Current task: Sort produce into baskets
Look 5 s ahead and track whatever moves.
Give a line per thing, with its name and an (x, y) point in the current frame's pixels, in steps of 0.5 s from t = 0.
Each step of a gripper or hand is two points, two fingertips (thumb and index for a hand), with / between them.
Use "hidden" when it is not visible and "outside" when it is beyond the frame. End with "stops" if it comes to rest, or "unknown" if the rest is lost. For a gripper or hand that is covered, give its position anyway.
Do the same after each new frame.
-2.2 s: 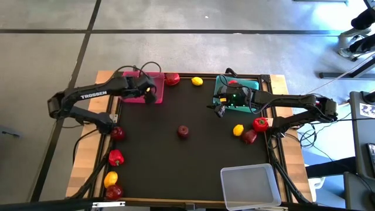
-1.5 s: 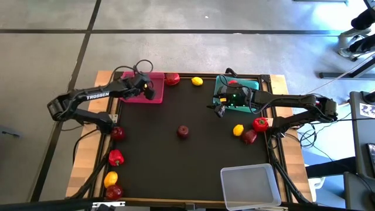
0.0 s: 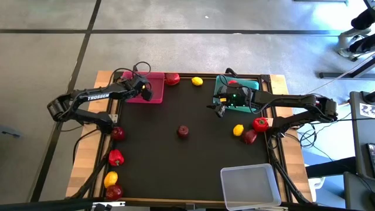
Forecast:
left gripper: (137, 96)/(135, 88) (137, 96)/(135, 88) (139, 99)/(137, 87) (145, 102)/(144, 90) (149, 103)/(149, 91) stops
right gripper: (206, 107)/(213, 96) (206, 107)/(213, 96) (206, 106)/(212, 96) (204, 102)/(211, 92) (205, 94)/(213, 85) (202, 90)/(209, 81) (193, 87)/(197, 77) (193, 84)/(197, 75) stops
hand on the right: outside outside outside outside outside outside (213, 210)/(221, 205) (208, 205)/(219, 193) stops

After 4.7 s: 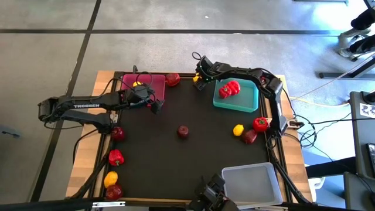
yellow lemon: (197, 80) (197, 80) (194, 81) (190, 88) (185, 89) (182, 88) (182, 87) (183, 83) (183, 82) (181, 84) (180, 86)
left gripper: (151, 104)/(151, 91) (151, 104)/(151, 91) (152, 104)/(151, 91) (163, 106)/(156, 95) (166, 107)/(158, 96) stops
right gripper: (195, 85)/(198, 76) (195, 84)/(198, 76) (192, 86)/(195, 77) (188, 93)/(191, 83) (185, 94)/(187, 84) (182, 93)/(185, 83) (182, 92)/(185, 82) (182, 89)/(185, 79) (180, 87)/(183, 78) stops
hand on the right: (209, 205)/(221, 192) (209, 205)/(221, 193) (211, 208)/(221, 203) outside outside (199, 210)/(207, 204) (198, 207)/(206, 197) (195, 206)/(204, 194) (195, 205)/(204, 193) outside outside

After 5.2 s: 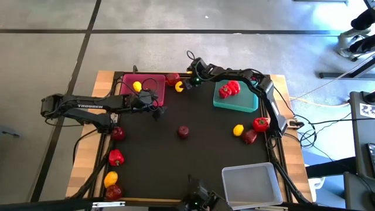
yellow lemon: (179, 87) (182, 85) (184, 84) (184, 84) (184, 84) (185, 84) (184, 81) (184, 77) (169, 75) (154, 81) (150, 92)
left gripper: (168, 107)/(159, 97) (170, 105)/(162, 95) (179, 100)/(172, 90) (184, 94)/(181, 83) (184, 91)/(181, 80) (184, 89)/(182, 80) (184, 86)/(182, 77) (184, 82)/(181, 73) (169, 80)/(164, 71) (154, 85)/(150, 77) (149, 96)/(147, 88)
right gripper: (180, 87)/(181, 76) (185, 89)/(186, 76) (198, 92)/(203, 79) (211, 99)/(215, 91) (213, 110)/(216, 103) stops
hand on the left: outside outside outside outside (165, 200)/(159, 186) (166, 200)/(160, 185) (163, 203)/(156, 192) (159, 209)/(152, 202) outside outside outside

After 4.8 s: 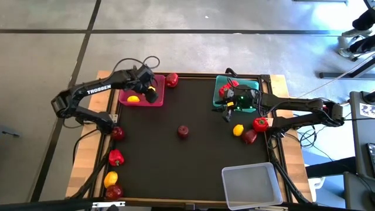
yellow lemon: (151, 91) (149, 95) (146, 98) stops
left gripper: (150, 95)/(147, 87) (148, 98)/(146, 90) (150, 100)/(147, 87) (159, 111)/(159, 98) (170, 124)/(173, 113) (179, 134)/(183, 123) (181, 136)/(185, 124) (182, 137)/(186, 126) (181, 138)/(185, 127) (181, 136)/(185, 126) (182, 133)/(185, 123)

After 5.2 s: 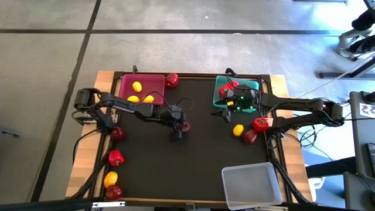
dark red apple: (185, 127) (186, 127) (186, 126) (179, 131) (175, 136) (175, 137) (174, 137) (179, 137) (181, 137) (180, 137) (182, 133)
left gripper: (182, 132)/(185, 121) (183, 132)/(186, 122) (183, 131)/(186, 121) (182, 133)/(186, 123) (175, 137)/(180, 126) (171, 142)/(177, 131) (171, 143)/(177, 131) (174, 142)/(179, 131) (176, 142)/(181, 132) (177, 142)/(181, 131) (179, 139)/(184, 128)

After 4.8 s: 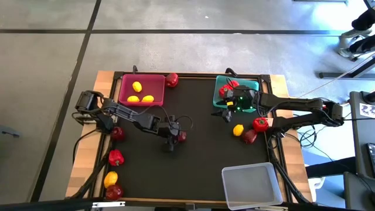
dark red apple: (180, 136) (186, 129) (192, 123) (196, 119) (196, 119) (200, 120) (211, 130) (230, 153) (241, 168) (243, 171) (241, 166)
clear plastic basket: (251, 186) (251, 186) (251, 186) (251, 186) (251, 186) (251, 186) (251, 186) (251, 186) (251, 186) (250, 183) (249, 177)
left gripper: (177, 141)/(182, 131) (183, 136)/(187, 125) (190, 130)/(192, 119) (194, 126)/(195, 115) (194, 126)/(195, 115) (189, 130)/(191, 116) (185, 133)/(185, 118) (184, 134)/(182, 120) stops
right gripper: (211, 114)/(216, 103) (209, 119)/(212, 106) (207, 124)/(208, 109) (202, 128)/(202, 111) (195, 127)/(196, 113) (198, 128)/(198, 114) (210, 137)/(208, 125) (230, 161)/(226, 148) (239, 177)/(238, 163) (239, 179)/(241, 165) (236, 175)/(239, 160)

